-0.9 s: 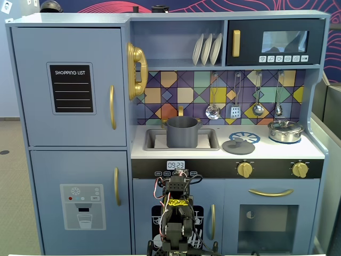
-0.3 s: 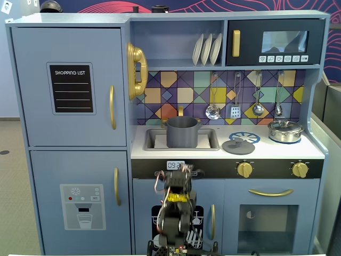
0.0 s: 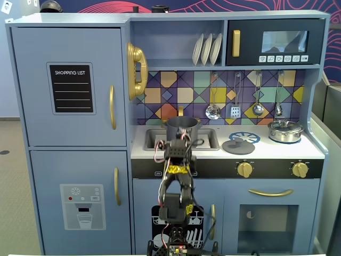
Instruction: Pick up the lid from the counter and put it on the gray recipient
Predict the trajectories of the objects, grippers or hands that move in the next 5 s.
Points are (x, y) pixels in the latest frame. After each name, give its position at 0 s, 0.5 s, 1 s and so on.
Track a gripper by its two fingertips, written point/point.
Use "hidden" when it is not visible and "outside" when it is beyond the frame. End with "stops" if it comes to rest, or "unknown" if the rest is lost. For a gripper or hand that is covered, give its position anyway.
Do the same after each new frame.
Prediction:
gray pot lid: (239, 147) (239, 147) (239, 147) (239, 147) (239, 147) (239, 147) (240, 147) (235, 138) (215, 117) (192, 113) (188, 117)
black robot gripper: (184, 153)/(189, 153) (200, 135)/(209, 134) (222, 130)/(234, 125) (231, 136)/(242, 135) (234, 141)/(248, 142) (236, 142)/(249, 143) (238, 142)/(245, 143) (232, 133)/(238, 133) (211, 111)/(217, 112) (189, 107)/(195, 108) (185, 112)/(191, 112)

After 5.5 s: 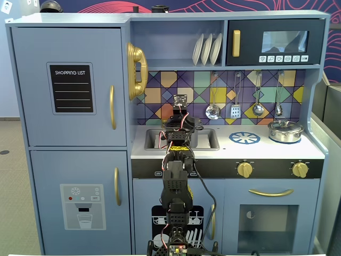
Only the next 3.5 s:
black robot gripper: (180, 116)/(186, 116) (180, 116)/(189, 116) (177, 114)/(189, 114) (178, 138)/(188, 138) (179, 166)/(186, 167) (178, 188)/(182, 188) (175, 188)/(178, 188) (175, 188)/(178, 188)

